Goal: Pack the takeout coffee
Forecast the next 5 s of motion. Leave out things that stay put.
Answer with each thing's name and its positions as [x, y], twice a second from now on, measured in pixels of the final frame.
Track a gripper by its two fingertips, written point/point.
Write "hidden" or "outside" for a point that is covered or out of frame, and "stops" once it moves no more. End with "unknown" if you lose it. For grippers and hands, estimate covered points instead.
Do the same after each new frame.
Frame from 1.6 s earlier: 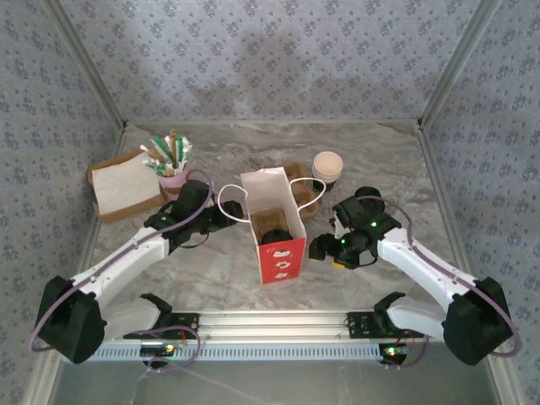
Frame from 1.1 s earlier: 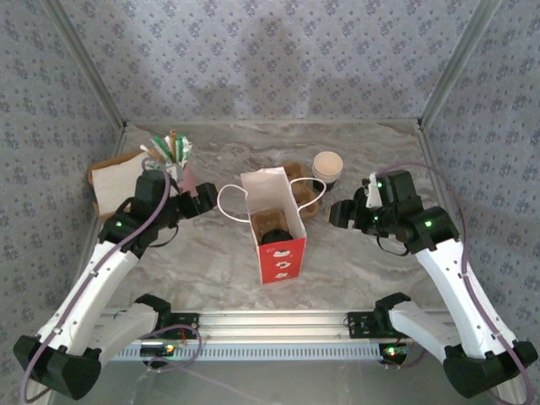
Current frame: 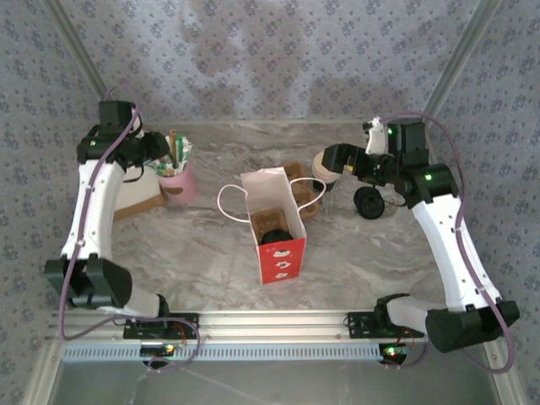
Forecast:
green wrapped straw: [170, 175] [170, 175] [170, 175] [170, 175] [170, 175] [170, 175] [167, 165] [160, 146] [171, 117] [213, 123] [233, 156]
robot's left gripper: [150, 153]/[162, 147] [166, 151]/[175, 147] [166, 159]/[177, 155] [160, 161]/[165, 159] [161, 164]/[165, 163] [163, 165]/[164, 164] [160, 157]/[160, 157] [149, 134]/[149, 134] [153, 115]/[153, 115] [184, 120]/[184, 120] [215, 153]/[215, 153]
robot's right gripper: [323, 158]/[348, 166] [315, 148]/[338, 157] [314, 149]/[337, 157] [313, 149]/[336, 157] [313, 149]/[336, 158] [313, 149]/[336, 158] [310, 152]/[333, 160] [302, 157]/[326, 163] [306, 159]/[331, 164] [313, 163]/[338, 167] [316, 168]/[341, 172]

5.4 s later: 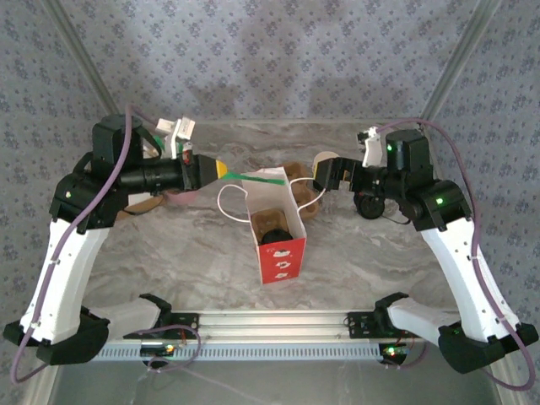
green wrapped straw: [252, 178] [253, 197] [265, 193] [267, 208] [268, 222] [269, 228] stops
robot's left gripper: [226, 170]/[226, 170] [239, 184]/[239, 184] [259, 179]/[259, 179] [262, 178]/[266, 179] [244, 165]/[266, 170] [144, 163]/[179, 151] [103, 185]/[123, 164] [103, 190]/[115, 176] [115, 180]/[126, 171] [125, 188]/[134, 183] [127, 192]/[134, 187]
robot's right gripper: [316, 171]/[341, 175] [316, 173]/[341, 178] [317, 174]/[342, 180] [317, 174]/[341, 180] [307, 171]/[331, 176] [292, 166]/[318, 169] [272, 142]/[299, 145] [242, 141]/[266, 142] [244, 147]/[268, 146] stops

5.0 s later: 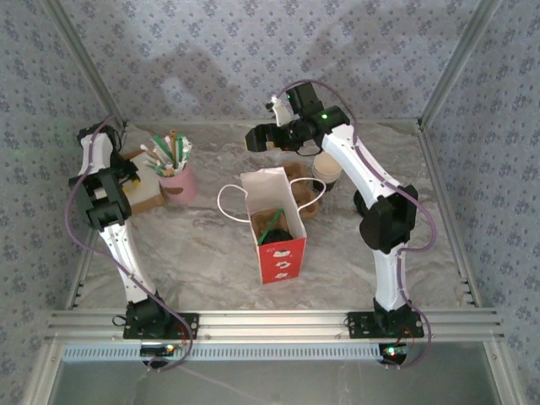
white paper napkin: [126, 183] [126, 183] [127, 181] [127, 181] [127, 180] [124, 172] [115, 159] [105, 136] [117, 120] [206, 126] [256, 142]
robot's left gripper: [126, 191]/[134, 187] [131, 189]/[132, 188] [128, 181]/[129, 181] [128, 181]/[130, 180] [129, 180]/[129, 180] [121, 165]/[121, 165] [117, 161]/[117, 161] [95, 130]/[95, 130] [112, 117]/[112, 117] [196, 118]/[196, 118] [249, 133]/[249, 133]
robot's right gripper: [248, 146]/[271, 146] [248, 146]/[271, 146] [248, 148]/[271, 147] [248, 148]/[271, 148] [248, 148]/[271, 148] [247, 150]/[269, 149] [246, 151]/[269, 149] [252, 142]/[274, 139] [257, 142]/[276, 135] [254, 138]/[273, 121] [255, 130]/[269, 106]

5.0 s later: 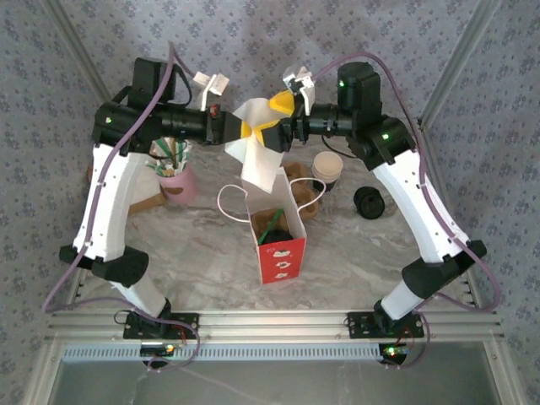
white paper napkin: [256, 142] [253, 147] [254, 151] [255, 152] [255, 156] [256, 171] [259, 185] [262, 199] [265, 212] [264, 214] [264, 216]
robot's left gripper: [249, 133]/[249, 133] [258, 132]/[258, 132] [262, 127]/[262, 127] [263, 128]/[263, 128] [263, 129]/[263, 129] [212, 134]/[231, 127] [192, 158]/[217, 150] [197, 174]/[221, 165] [198, 179]/[222, 170] stops
robot's right gripper: [255, 130]/[269, 106] [251, 149]/[259, 123] [254, 160]/[258, 140] [262, 155]/[264, 141] [256, 150]/[256, 149] [260, 171]/[261, 170] [277, 188]/[278, 187] [263, 199]/[264, 198] [259, 201]/[260, 201] stops

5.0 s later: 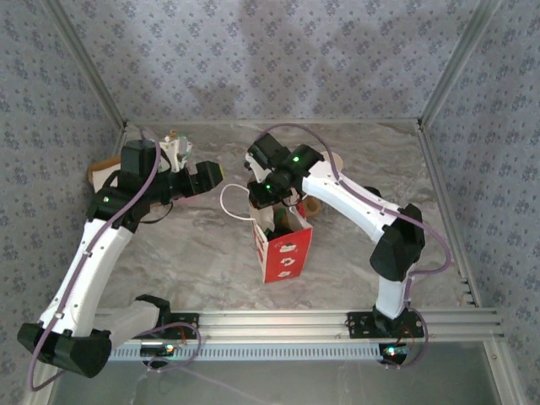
robot's left gripper: [199, 181]/[221, 173] [199, 181]/[221, 173] [198, 182]/[221, 174] [190, 181]/[213, 173] [171, 190]/[192, 182] [181, 221]/[198, 212] [164, 242]/[189, 227] [128, 241]/[157, 224] [126, 235]/[156, 222] [132, 227]/[161, 215] [139, 208]/[169, 201]
robot's right gripper: [256, 203]/[259, 202] [253, 201]/[265, 196] [255, 198]/[264, 195] [252, 193]/[268, 186] [275, 173]/[298, 164] [328, 185]/[360, 181] [349, 200]/[382, 201] [364, 198]/[397, 203] [379, 197]/[410, 207] [372, 196]/[402, 203] [365, 194]/[395, 197]

